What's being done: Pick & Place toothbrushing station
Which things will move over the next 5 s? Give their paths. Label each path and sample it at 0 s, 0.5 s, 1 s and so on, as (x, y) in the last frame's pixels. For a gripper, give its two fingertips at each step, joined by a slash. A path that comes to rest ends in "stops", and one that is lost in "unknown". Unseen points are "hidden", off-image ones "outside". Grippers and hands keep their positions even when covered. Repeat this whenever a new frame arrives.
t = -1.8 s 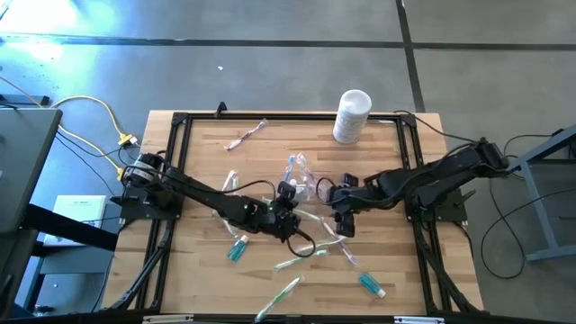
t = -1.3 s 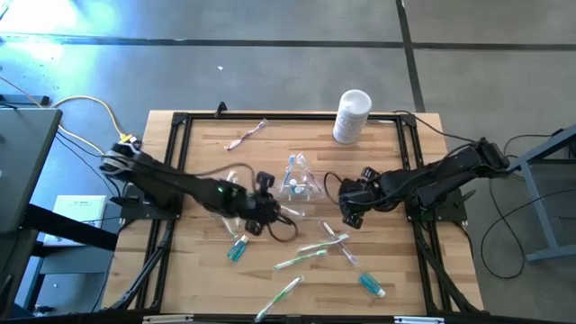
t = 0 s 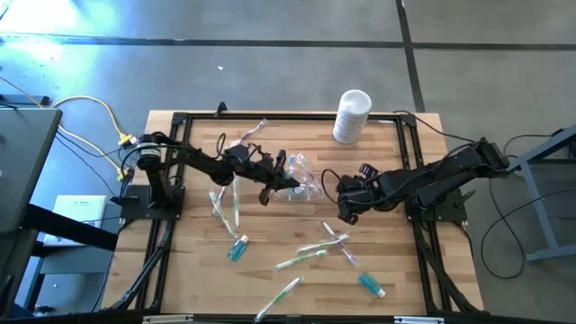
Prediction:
robot's left gripper: (300, 184)/(300, 184) (304, 181)/(304, 181) (303, 184)/(303, 184) (298, 190)/(298, 191) (299, 188)/(297, 193) (300, 186)/(297, 192) (300, 180)/(297, 187) (281, 191)/(278, 198) (247, 224)/(245, 231) stops
robot's right gripper: (343, 194)/(347, 187) (342, 193)/(346, 185) (341, 193)/(345, 186) (341, 193)/(344, 186) (340, 193)/(344, 186) (340, 193)/(344, 186) (340, 193)/(344, 186) (341, 195)/(344, 187) (341, 195)/(344, 187) (342, 203)/(346, 196) (364, 251)/(369, 245)

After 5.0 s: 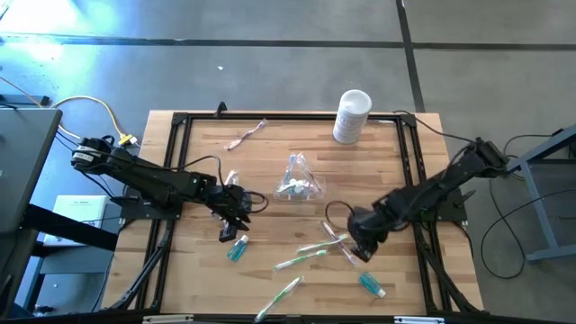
small blue mouthwash bottle: (372, 285) (372, 285) (372, 285) (372, 285) (372, 285) (372, 285) (385, 269) (406, 245) hidden hidden (407, 242)
robot's right gripper: (364, 251)/(369, 245) (375, 277)/(386, 270) (379, 296)/(390, 287) (383, 297)/(393, 287) (380, 296)/(390, 286) (380, 296)/(389, 286) (386, 294)/(389, 289) (388, 291)/(390, 289) (391, 254)/(399, 250) (400, 236)/(410, 232) (403, 231)/(412, 229)

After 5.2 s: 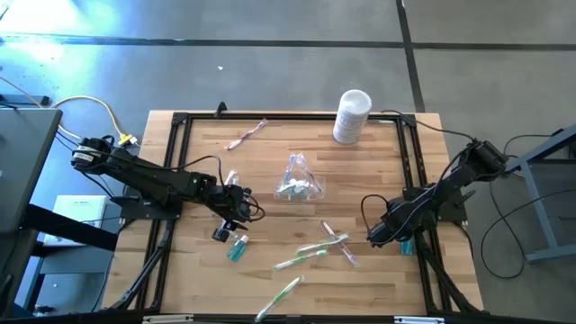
small blue mouthwash bottle: (407, 242) (407, 242) (407, 242) (408, 243) (408, 243) (388, 240) (341, 218) (313, 196) (302, 183) (300, 179) (298, 177)
robot's right gripper: (404, 229)/(413, 227) (403, 228)/(413, 227) (404, 231)/(414, 230) (404, 233)/(413, 233) (405, 232)/(409, 232) (374, 231)/(378, 230) (315, 212)/(317, 208) (292, 195)/(293, 191) (293, 185)/(294, 180) (294, 174)/(296, 169) (290, 171)/(293, 167)

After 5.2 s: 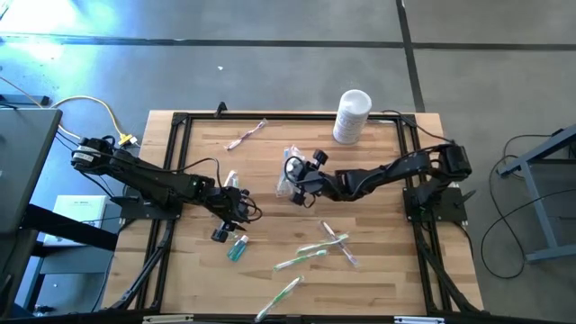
robot's right gripper: (290, 171)/(292, 167) (292, 174)/(301, 162) (291, 176)/(301, 161) (294, 180)/(295, 179) (292, 177)/(292, 177) (298, 174)/(298, 174) (300, 180)/(300, 180) (304, 177)/(304, 177) (305, 180)/(305, 180) (306, 181)/(306, 181) (300, 184)/(300, 184)

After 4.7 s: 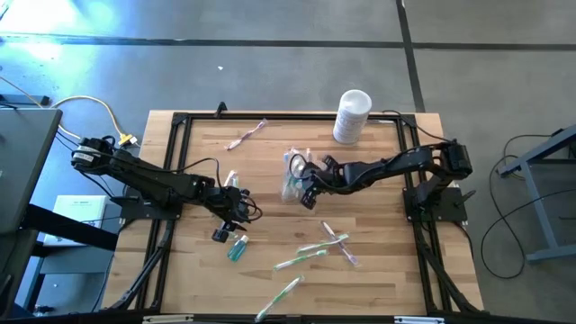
robot's right gripper: (305, 181)/(305, 181) (299, 187)/(299, 187) (294, 194)/(294, 194) (297, 186)/(297, 186) (300, 183)/(300, 183) (304, 176)/(304, 176) (304, 173)/(304, 173) (302, 169)/(302, 169) (300, 169)/(300, 169) stops

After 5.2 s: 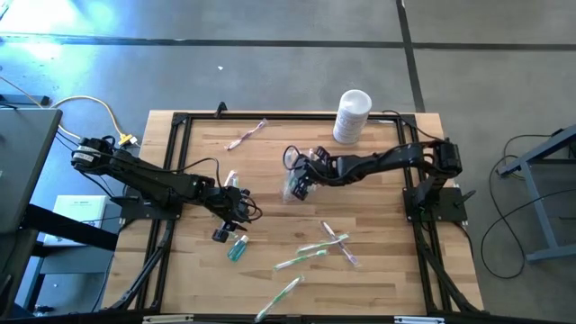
clear plastic holder: (301, 180) (302, 183) (306, 187) stops
robot's left gripper: (251, 223)/(248, 230) (251, 223)/(247, 230) (251, 223)/(247, 230) (251, 223)/(248, 230) (250, 223)/(247, 230) (248, 230)/(247, 237) (245, 226)/(247, 233) (245, 235)/(248, 241) (238, 240)/(242, 246) (232, 246)/(234, 249) (255, 244)/(255, 249)
robot's right gripper: (299, 173)/(299, 173) (301, 178)/(301, 178) (305, 187)/(305, 187) (304, 188)/(304, 188) (311, 186)/(311, 186) (335, 184)/(335, 184) (334, 188)/(337, 182) (332, 190)/(336, 181) (332, 214)/(336, 204) (335, 227)/(340, 217) (338, 231)/(343, 222)

